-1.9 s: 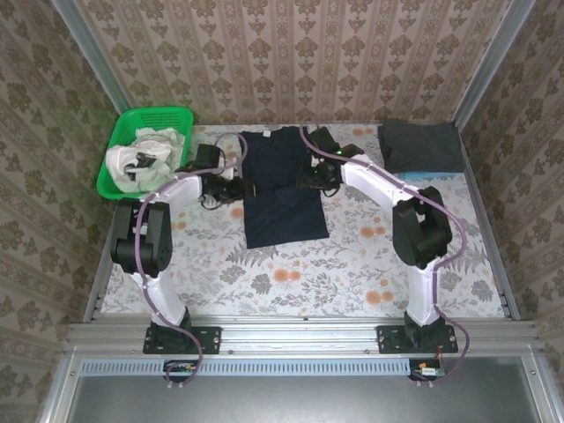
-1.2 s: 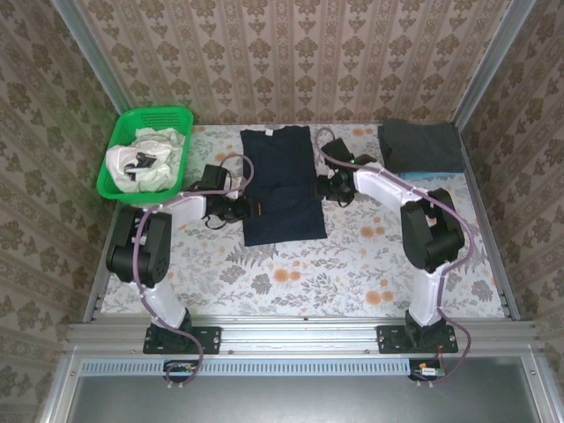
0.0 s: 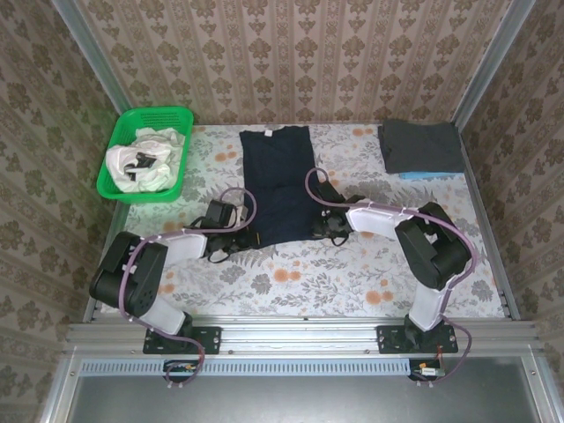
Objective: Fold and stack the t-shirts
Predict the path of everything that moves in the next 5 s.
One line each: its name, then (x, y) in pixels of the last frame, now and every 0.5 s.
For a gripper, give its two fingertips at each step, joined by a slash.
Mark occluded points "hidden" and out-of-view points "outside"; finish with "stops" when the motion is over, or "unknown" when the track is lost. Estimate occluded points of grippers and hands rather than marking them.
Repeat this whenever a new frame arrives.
navy t-shirt: (280, 186) (278, 205) (278, 196) (278, 187) (278, 181) (278, 180) (279, 180) (279, 180) (281, 181) (284, 184) (285, 185)
dark gray folded t-shirt: (421, 147) (421, 147) (421, 147) (421, 147) (421, 147) (421, 147) (421, 147) (421, 147) (421, 147) (412, 153) (389, 172)
light blue folded t-shirt: (427, 155) (427, 155) (427, 155) (427, 155) (427, 155) (427, 155) (427, 155) (427, 155) (427, 155) (418, 161) (393, 182)
robot's left gripper: (255, 241)/(257, 240) (253, 251)/(253, 251) (236, 198)/(236, 198) (242, 166)/(242, 166) (231, 163)/(239, 158) (250, 161)/(257, 159) (237, 164)/(243, 162) (254, 153)/(261, 152) (239, 165)/(246, 164) (242, 176)/(248, 174) (241, 177)/(247, 175)
robot's right gripper: (320, 231)/(322, 231) (319, 246)/(319, 246) (311, 182)/(312, 182) (308, 158)/(309, 158) (311, 151)/(320, 154) (292, 149)/(302, 151) (300, 151)/(314, 159) (316, 154)/(339, 161) (408, 146)/(436, 158) (392, 151)/(418, 158) (357, 177)/(383, 179)

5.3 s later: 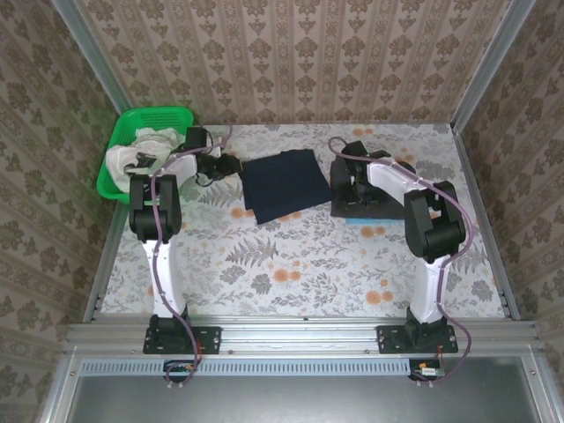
navy t-shirt: (285, 185) (285, 185) (285, 185) (275, 198) (273, 201) (273, 202) (303, 187) (346, 190) (382, 197) stops
robot's left gripper: (235, 171)/(241, 169) (233, 185)/(243, 179) (247, 194)/(255, 188) (240, 197)/(248, 191) (239, 204)/(247, 199) (244, 207)/(247, 206) (272, 201)/(273, 201) (339, 157)/(340, 156) (348, 196)/(351, 196) (341, 185)/(350, 186) (346, 220)/(354, 223)
robot's right gripper: (348, 206)/(374, 202) (339, 189)/(366, 189) (295, 192)/(314, 193) (275, 216)/(295, 216) (299, 204)/(320, 208) (297, 202)/(305, 204) (320, 184)/(322, 185) (388, 162)/(390, 163) (410, 199)/(417, 204) (412, 179)/(423, 185) (393, 167)/(412, 179)

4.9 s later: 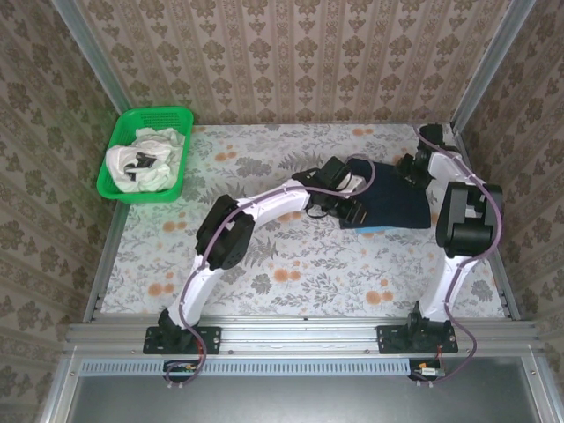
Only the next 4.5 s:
navy t-shirt: (386, 195) (386, 195) (386, 195) (387, 192) (412, 163) (419, 147) stops
dark gray folded t-shirt: (377, 197) (377, 197) (377, 197) (377, 195) (403, 164) (413, 149) stops
light blue folded t-shirt: (382, 204) (382, 204) (382, 204) (383, 202) (406, 172) (418, 155) stops
robot's left gripper: (352, 215)/(360, 218) (331, 218)/(341, 221) (249, 206)/(273, 207) (238, 215)/(262, 214) (239, 215)/(263, 213) (239, 214)/(262, 212) (223, 207)/(247, 204) (162, 224)/(195, 219) (160, 211)/(190, 208) (179, 201)/(208, 203)
robot's right gripper: (397, 174)/(410, 182) (383, 170)/(409, 180) (350, 223)/(381, 230) (367, 208)/(389, 228) (388, 179)/(399, 201) (403, 158)/(414, 178) (407, 161)/(426, 183) (387, 210)/(418, 217) (378, 200)/(408, 201) (379, 195)/(409, 196)

